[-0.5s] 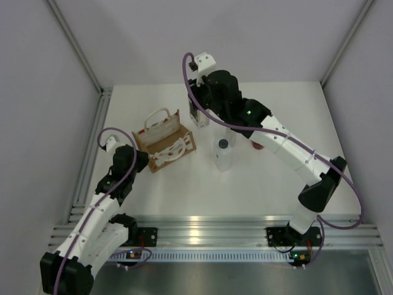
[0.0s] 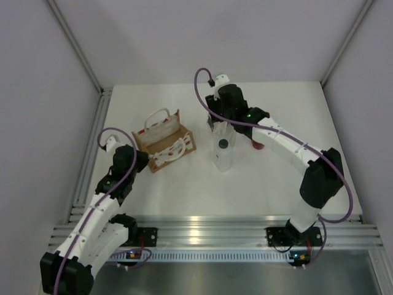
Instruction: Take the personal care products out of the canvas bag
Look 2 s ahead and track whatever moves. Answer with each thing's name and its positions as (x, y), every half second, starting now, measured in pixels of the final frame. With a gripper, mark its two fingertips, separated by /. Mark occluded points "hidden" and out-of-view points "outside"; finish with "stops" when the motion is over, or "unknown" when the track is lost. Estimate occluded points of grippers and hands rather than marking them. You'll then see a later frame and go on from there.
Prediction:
clear bottle with dark cap and dark label: (217, 124) (208, 129) stops
left gripper: (147, 154)/(150, 158) (147, 154)/(150, 158) (148, 154)/(150, 157) (132, 131)/(150, 149) (116, 126)/(134, 150)
right gripper: (212, 115)/(222, 113) (203, 119)/(213, 117) (199, 122)/(216, 119) (225, 115)/(240, 114) (276, 148)/(291, 152)

